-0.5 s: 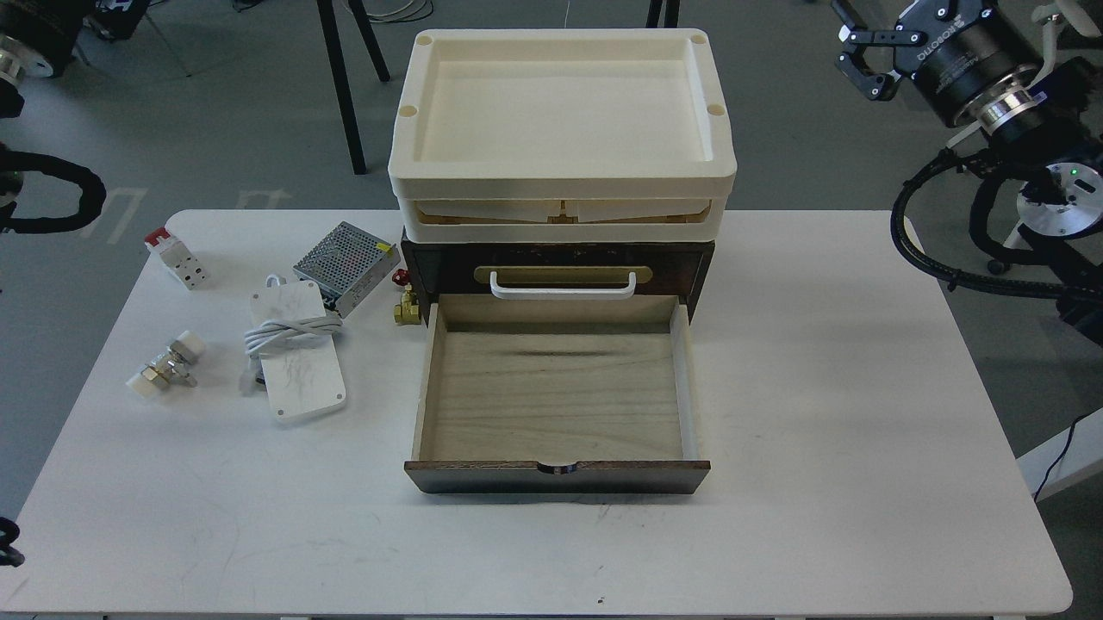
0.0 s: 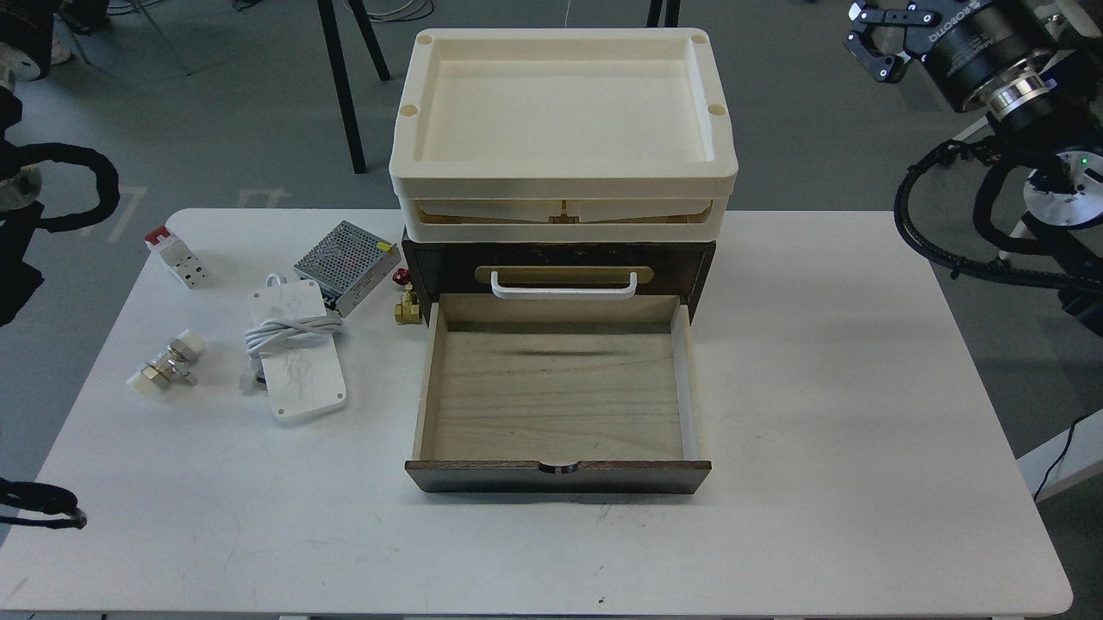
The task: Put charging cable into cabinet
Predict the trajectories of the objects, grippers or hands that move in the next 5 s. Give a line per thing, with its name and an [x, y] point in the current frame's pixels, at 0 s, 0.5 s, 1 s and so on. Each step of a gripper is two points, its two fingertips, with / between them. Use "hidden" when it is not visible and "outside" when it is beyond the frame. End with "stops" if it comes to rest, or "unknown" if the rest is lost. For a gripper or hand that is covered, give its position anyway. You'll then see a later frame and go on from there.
white power strip with coiled cable: [296, 350] [296, 350] [296, 350] [296, 350] [296, 350] [296, 350] [296, 350] [310, 336] [233, 308] [212, 333] [533, 370]
left gripper: outside outside [193, 207]/[250, 270] [223, 257]/[266, 320] [286, 282]/[322, 331] [281, 308]/[310, 348] [279, 315]/[300, 348] [288, 303]/[302, 320] [208, 273]/[220, 288] [176, 305]/[179, 314] [492, 337]/[492, 346]
right gripper: [860, 0]/[851, 40] [920, 22]/[913, 71] [980, 44]/[974, 103] [1001, 49]/[995, 111] [994, 57]/[988, 119] [993, 67]/[988, 126] [993, 74]/[986, 133] [993, 83]/[988, 141] [996, 91]/[993, 148] stops

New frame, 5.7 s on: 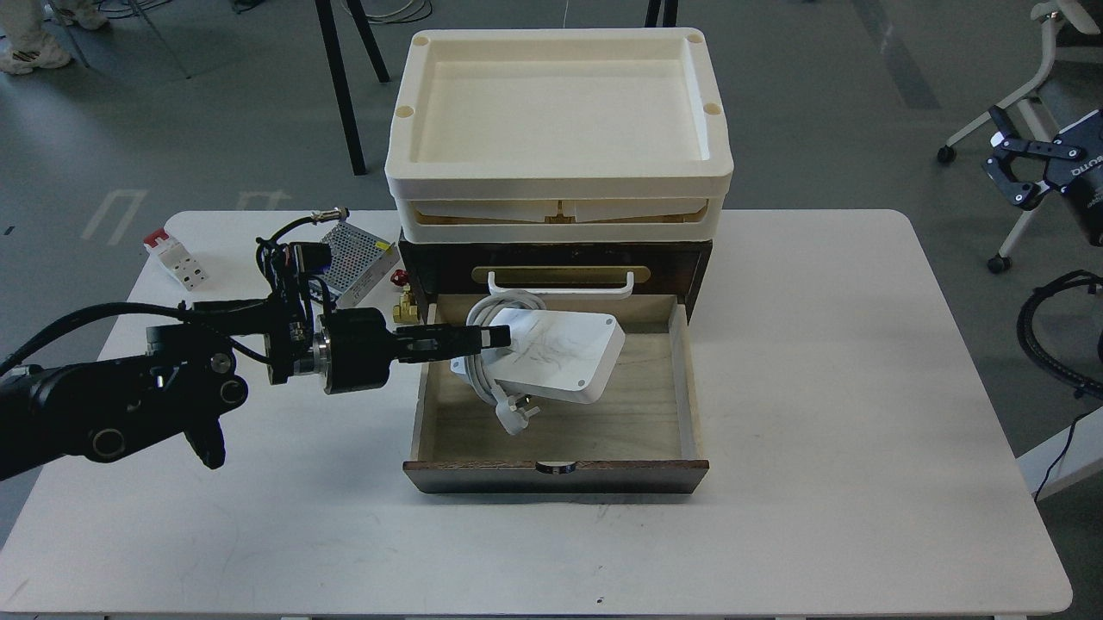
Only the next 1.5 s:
white power strip with coiled cable: [541, 356] [546, 363] [565, 403] [569, 403]
left gripper: [508, 332]/[508, 339] [512, 335]/[513, 342] [498, 322]/[497, 335] [373, 201]/[370, 257]
right gripper: [994, 108]/[989, 165] [989, 115]/[984, 171] [989, 107]/[983, 163] [975, 53]/[966, 115]

